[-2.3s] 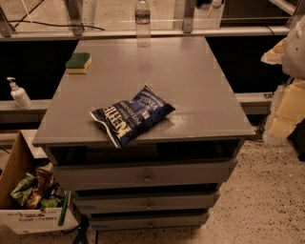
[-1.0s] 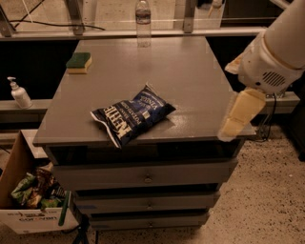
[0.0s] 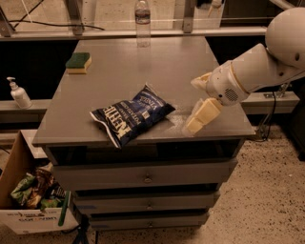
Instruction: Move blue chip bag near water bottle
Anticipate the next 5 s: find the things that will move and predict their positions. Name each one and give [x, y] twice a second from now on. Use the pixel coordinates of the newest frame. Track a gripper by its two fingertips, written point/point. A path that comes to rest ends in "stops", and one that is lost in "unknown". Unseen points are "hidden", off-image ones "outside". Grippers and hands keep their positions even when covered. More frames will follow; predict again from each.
blue chip bag: [132, 116] [132, 116] [132, 116] [132, 116] [132, 116] [128, 117] [126, 118] [130, 112] [134, 106] [147, 83] [152, 73]
robot gripper with yellow fingers: [186, 133]/[192, 82] [182, 132]/[187, 82] [178, 129]/[181, 80] [173, 125]/[175, 79] [166, 125]/[171, 84] [159, 121]/[164, 101] [157, 116]/[161, 108] [159, 103]/[162, 95] [161, 91]/[164, 82] [168, 63]/[171, 55] [171, 51]/[174, 44]

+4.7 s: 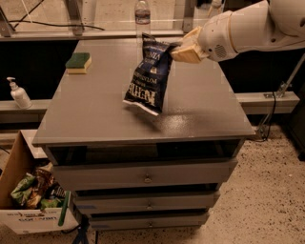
blue chip bag: [151, 75] [152, 72] [166, 60] [180, 48] [185, 41] [183, 45] [180, 45] [179, 41] [178, 39] [175, 41] [169, 44]
robot gripper with yellow fingers: [171, 54]/[174, 46] [171, 50]/[175, 43] [183, 39]/[186, 32] [195, 28]/[198, 21] [200, 22]/[203, 17] [197, 26]/[200, 21] [193, 29]/[196, 23] [190, 27]/[193, 21] [188, 27]/[192, 22] [187, 31]/[190, 27] [184, 36]/[187, 32]

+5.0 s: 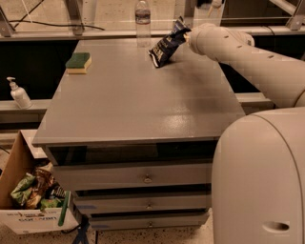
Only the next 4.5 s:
blue chip bag: [169, 44] [163, 46] [159, 48] [162, 48] [165, 50] stops
robot gripper with yellow fingers: [184, 36]/[187, 32] [180, 41]/[183, 36] [178, 44]/[181, 40] [181, 46]/[184, 42] [179, 54]/[185, 38] [175, 63]/[185, 34] [174, 65]/[185, 32] [181, 66]/[193, 33] [190, 66]/[205, 32] [197, 66]/[213, 31]

